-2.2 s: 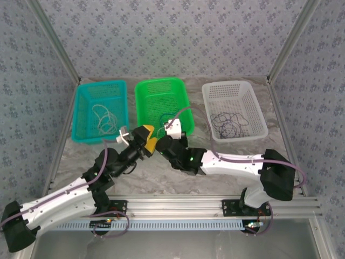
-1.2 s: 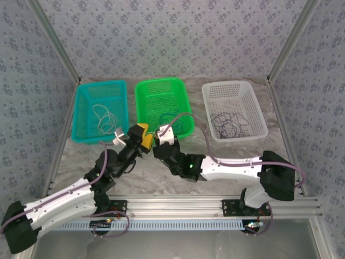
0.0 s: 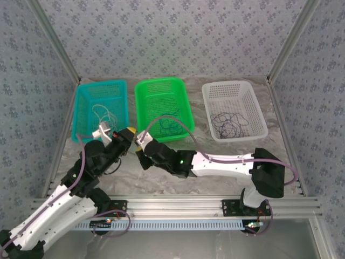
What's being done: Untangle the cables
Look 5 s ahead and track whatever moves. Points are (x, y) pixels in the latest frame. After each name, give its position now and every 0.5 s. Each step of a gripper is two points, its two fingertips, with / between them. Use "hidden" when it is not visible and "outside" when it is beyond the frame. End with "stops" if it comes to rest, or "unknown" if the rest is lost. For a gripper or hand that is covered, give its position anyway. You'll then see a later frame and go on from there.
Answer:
white cable: (137, 147) (135, 150) (133, 150) (133, 144) (131, 142) (135, 134) (136, 129) (143, 131) (148, 128) stops
robot's left gripper: (135, 129)/(135, 129) (131, 133)/(131, 133) (131, 129)/(131, 129) (132, 121)/(132, 121) (132, 114)/(132, 114) (138, 114)/(138, 114) (141, 112)/(141, 112) (144, 112)/(144, 112) (157, 109)/(157, 109) (155, 109)/(155, 109) (153, 109)/(153, 109)
robot's right gripper: (138, 150)/(139, 150) (133, 158)/(134, 158) (132, 157)/(134, 155) (135, 155)/(143, 149) (147, 146)/(160, 138) (148, 151)/(160, 141) (144, 151)/(156, 142) (148, 147)/(161, 139) (142, 146)/(153, 138) (149, 142)/(155, 137) (156, 141)/(158, 139)

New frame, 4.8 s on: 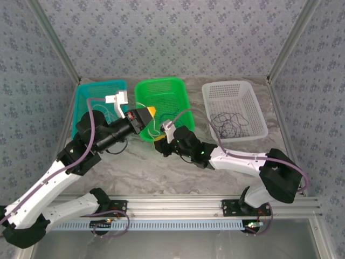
white cable: (150, 128) (148, 130) (149, 132) (149, 131) (149, 128) (144, 127) (139, 126) (132, 126) (124, 125) (95, 114) (93, 112)
robot's left gripper: (154, 109)/(154, 109) (152, 110)/(152, 110) (152, 110)/(152, 110) (155, 110)/(155, 110) (155, 110)/(155, 110) (135, 106)/(135, 106) (129, 108)/(129, 108) (109, 104)/(109, 104) (106, 105)/(106, 105) (98, 88)/(98, 88) (91, 77)/(91, 77)
robot's right gripper: (154, 141)/(157, 139) (156, 144)/(166, 138) (161, 142)/(172, 136) (156, 141)/(168, 135) (151, 140)/(155, 137) (166, 130)/(167, 130) (164, 132)/(164, 133) (165, 130)/(166, 130) (168, 128)/(169, 130) (160, 118)/(169, 125) (177, 127)/(190, 130)

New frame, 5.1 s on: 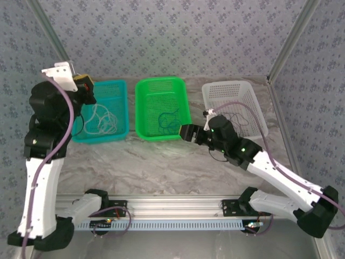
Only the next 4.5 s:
white cable: (93, 112) (105, 111) (100, 113) (103, 114) (109, 114) stops
robot's left gripper: (87, 76)/(87, 76) (93, 79)/(93, 79) (97, 86)/(97, 86) (97, 101)/(107, 97) (93, 116)/(111, 111) (96, 122)/(114, 119) (99, 122)/(116, 121) (99, 118)/(118, 117) stops
robot's right gripper: (181, 129)/(195, 132) (194, 136)/(208, 138) (201, 139)/(215, 141) (212, 139)/(230, 139) (226, 124)/(247, 123) (227, 125)/(247, 124) (228, 120)/(247, 120) (228, 118)/(247, 118) stops

